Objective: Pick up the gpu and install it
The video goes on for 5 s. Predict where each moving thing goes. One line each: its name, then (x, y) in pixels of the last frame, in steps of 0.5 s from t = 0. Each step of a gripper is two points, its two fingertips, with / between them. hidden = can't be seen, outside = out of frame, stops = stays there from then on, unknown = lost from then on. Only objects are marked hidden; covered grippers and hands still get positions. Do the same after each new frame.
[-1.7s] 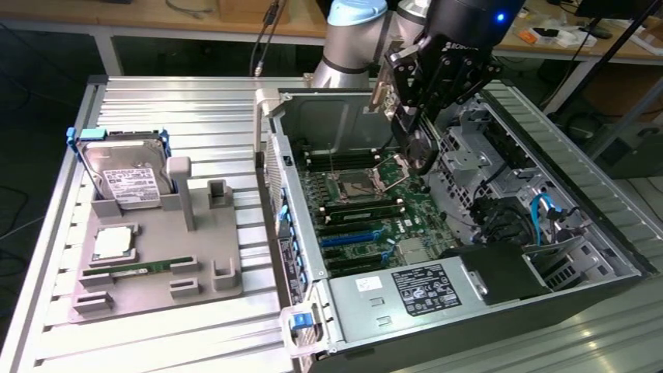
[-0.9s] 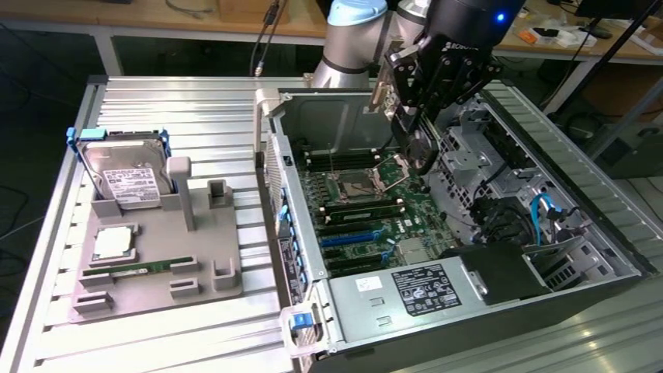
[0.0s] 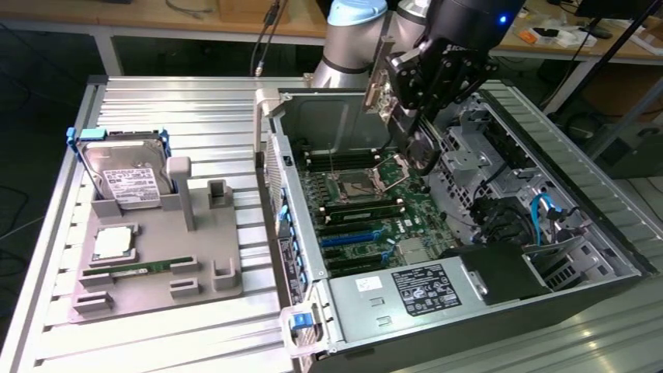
graphics card: (405, 123) (403, 123) (401, 122) (399, 123) (396, 123) (394, 123) (392, 125) (389, 127) (385, 130) (382, 133) (379, 137)
gripper: (422, 122)/(410, 124) (420, 122)/(409, 125) (419, 122)/(409, 125) (418, 122)/(409, 126) (417, 123)/(408, 128) (415, 122)/(407, 128) (413, 122)/(406, 128) (410, 124)/(405, 131) (407, 128)/(403, 135) (405, 130)/(402, 138) (402, 132)/(401, 141)

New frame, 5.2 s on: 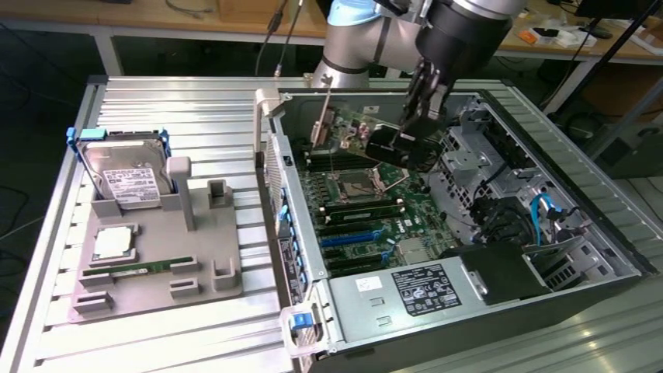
graphics card: (378, 139) (376, 142) (374, 145) (373, 148) (372, 152) (373, 155) (375, 161) (377, 164) (377, 168) (376, 171) (374, 175)
gripper: (402, 133)/(401, 142) (400, 135)/(400, 145) (399, 136)/(400, 146) (398, 138)/(400, 148) (396, 141)/(400, 151) (395, 143)/(399, 153) (395, 147)/(401, 157) (402, 150)/(408, 159) (401, 154)/(405, 164) (398, 159)/(402, 169) (395, 163)/(399, 173)

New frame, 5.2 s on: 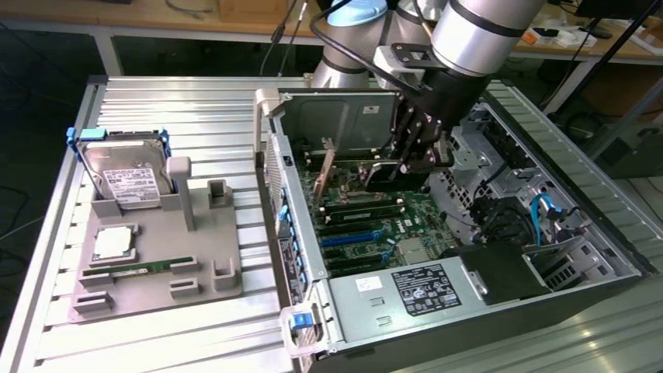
graphics card: (373, 176) (373, 179) (374, 181) (374, 184) (374, 186) (373, 189) (371, 194) (369, 199) (366, 204) (363, 208) (361, 212)
gripper: (395, 163)/(399, 173) (395, 163)/(399, 173) (395, 165)/(398, 175) (394, 172)/(398, 182) (396, 173)/(400, 183) (394, 176)/(398, 186) (392, 183)/(395, 193) (390, 187)/(394, 197) (387, 191)/(391, 201) (384, 196)/(388, 206) (381, 199)/(384, 209)

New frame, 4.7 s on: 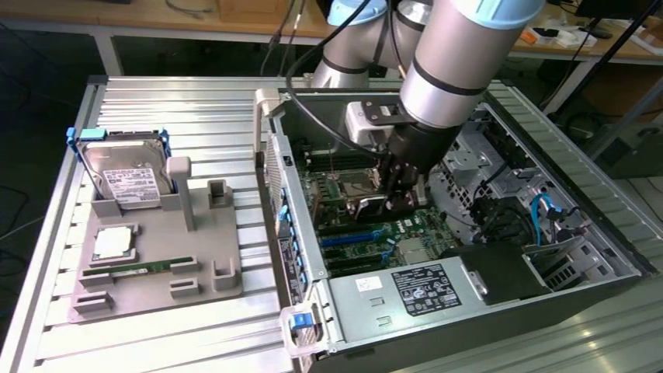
graphics card: (363, 209) (360, 213) (358, 217) (357, 219) (355, 221) stops
gripper: (383, 197)/(386, 207) (380, 201)/(383, 211) (377, 204)/(380, 214) (374, 208)/(377, 218) (373, 208)/(376, 218) (374, 210)/(377, 220) (371, 210)/(374, 221) stops

